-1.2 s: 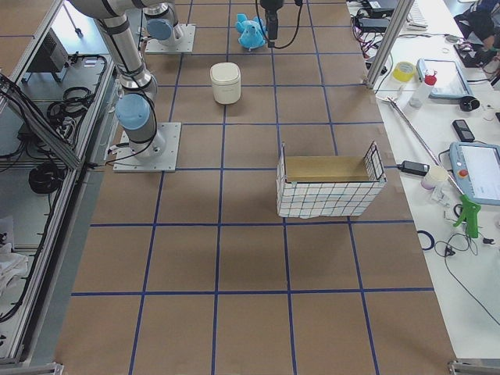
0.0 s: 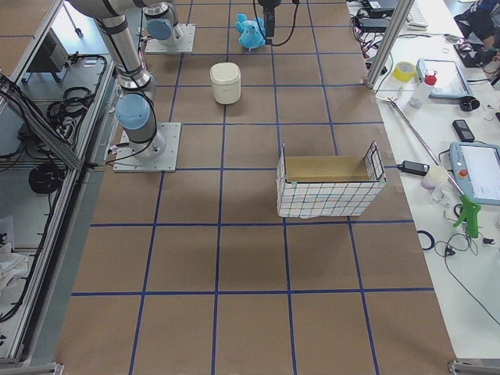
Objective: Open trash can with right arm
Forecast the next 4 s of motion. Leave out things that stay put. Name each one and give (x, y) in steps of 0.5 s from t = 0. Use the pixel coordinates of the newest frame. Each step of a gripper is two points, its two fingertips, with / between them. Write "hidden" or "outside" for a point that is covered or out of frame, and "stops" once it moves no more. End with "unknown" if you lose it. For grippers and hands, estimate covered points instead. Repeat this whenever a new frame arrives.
cream trash can lid: (225, 72) (225, 72) (225, 72) (225, 72) (225, 72) (225, 71) (224, 66) (223, 62) (223, 59)
black robot gripper: (269, 45)/(269, 44) (251, 49)/(251, 49) (234, 54)/(234, 54) (228, 65)/(228, 65) (226, 74)/(226, 73) (230, 73)/(230, 72) (244, 64)/(244, 63) (258, 54)/(258, 54) (269, 48)/(269, 47)

